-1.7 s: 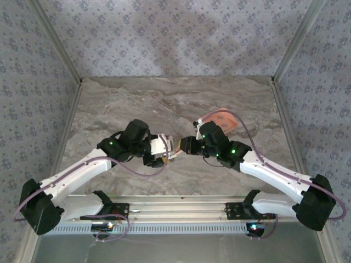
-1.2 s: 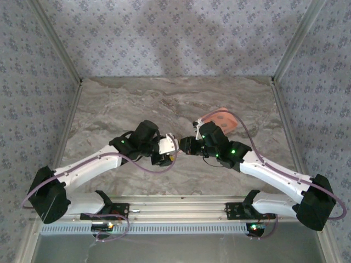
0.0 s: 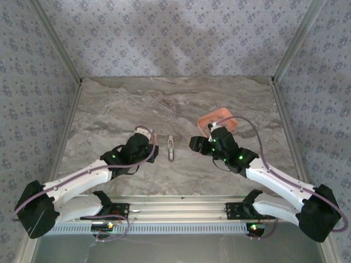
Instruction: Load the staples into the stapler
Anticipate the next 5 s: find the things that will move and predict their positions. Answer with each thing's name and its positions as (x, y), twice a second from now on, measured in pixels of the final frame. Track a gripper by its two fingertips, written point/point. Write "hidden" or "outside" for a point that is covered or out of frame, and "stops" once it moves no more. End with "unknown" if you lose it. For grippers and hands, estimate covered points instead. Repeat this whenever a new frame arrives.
pink stapler: (153, 142) (148, 154) (151, 155) (158, 151) stops
robot's left gripper: (152, 146)/(156, 147) (145, 155)/(149, 154) (148, 157)/(152, 156) (158, 150)/(162, 150) (157, 149)/(161, 149) (156, 150)/(161, 150) stops

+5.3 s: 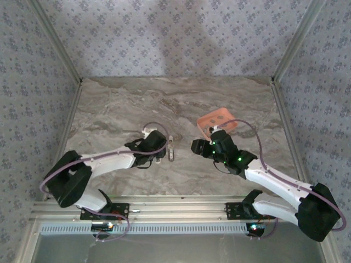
orange staple tray: (217, 124) (217, 124) (217, 124) (217, 124) (217, 124) (216, 125) (213, 131) (209, 139) (207, 144) stops
robot's left gripper: (153, 148)/(162, 147) (138, 146)/(151, 143) (123, 145)/(135, 141) (119, 146)/(131, 141) (119, 148)/(131, 142) (119, 147)/(131, 141) (119, 146)/(131, 140) (119, 146)/(131, 141) (119, 146)/(131, 141) (125, 147)/(137, 144) (125, 149)/(137, 146)
robot's right gripper: (193, 144)/(202, 147) (192, 139)/(202, 141) (193, 128)/(204, 129) (190, 119)/(201, 119) (194, 126)/(205, 126) (195, 136)/(206, 135) (192, 143)/(203, 142) (189, 153)/(200, 152) (184, 160)/(196, 159) (199, 142)/(207, 141) (202, 149)/(208, 147)

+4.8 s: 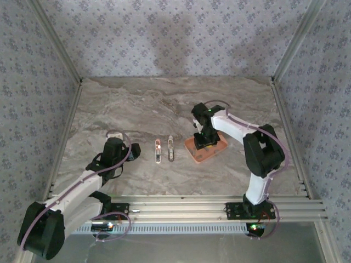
robot's left gripper: (125, 149)/(137, 146) (126, 150)/(138, 147) (126, 151)/(138, 148) (126, 151)/(138, 148) (126, 148)/(138, 145) (128, 147)/(140, 145) (129, 147)/(140, 145) (130, 146)/(141, 145) (131, 147)/(142, 148) (132, 146)/(144, 149) (134, 147)/(146, 150)
robot's right gripper: (201, 148)/(207, 147) (204, 148)/(209, 147) (203, 148)/(208, 147) (204, 147)/(208, 146) (205, 147)/(208, 146) (205, 144)/(208, 144) (203, 141)/(206, 141) (196, 142)/(199, 142) (188, 147)/(191, 147) (181, 152)/(184, 153) (178, 153)/(181, 153)

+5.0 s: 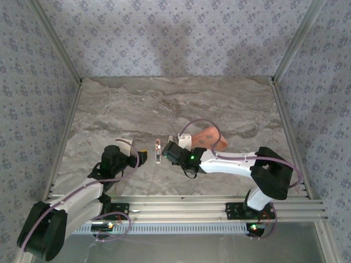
robot's right gripper: (178, 153)/(181, 153) (177, 153)/(179, 153) (173, 153)/(175, 153) (170, 150)/(173, 150) (171, 150)/(173, 150) (170, 151)/(173, 151) stops

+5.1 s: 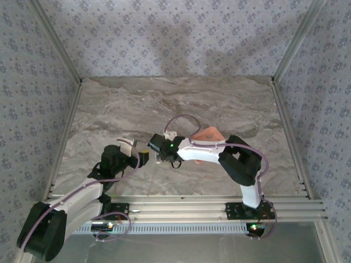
robot's right gripper: (168, 153)/(173, 153) (168, 152)/(173, 152) (172, 154)/(175, 154) (172, 154)/(175, 154) (171, 150)/(175, 150) (173, 145)/(177, 144) (180, 140)/(184, 139) (193, 133)/(198, 133) (197, 132)/(202, 132) (198, 136)/(205, 134) (197, 141)/(203, 142)

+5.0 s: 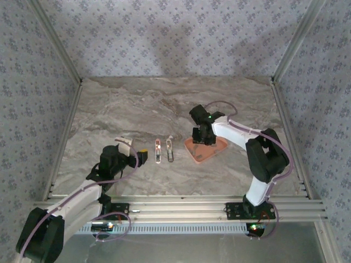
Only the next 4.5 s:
robot's right gripper: (197, 141)/(203, 142) (192, 146)/(198, 148) (196, 147)/(199, 148) (196, 144)/(201, 145) (197, 143)/(201, 144) (198, 144)/(200, 144) (198, 144)/(200, 144) (198, 144)/(200, 144) (200, 140)/(202, 141) (199, 137)/(201, 137)

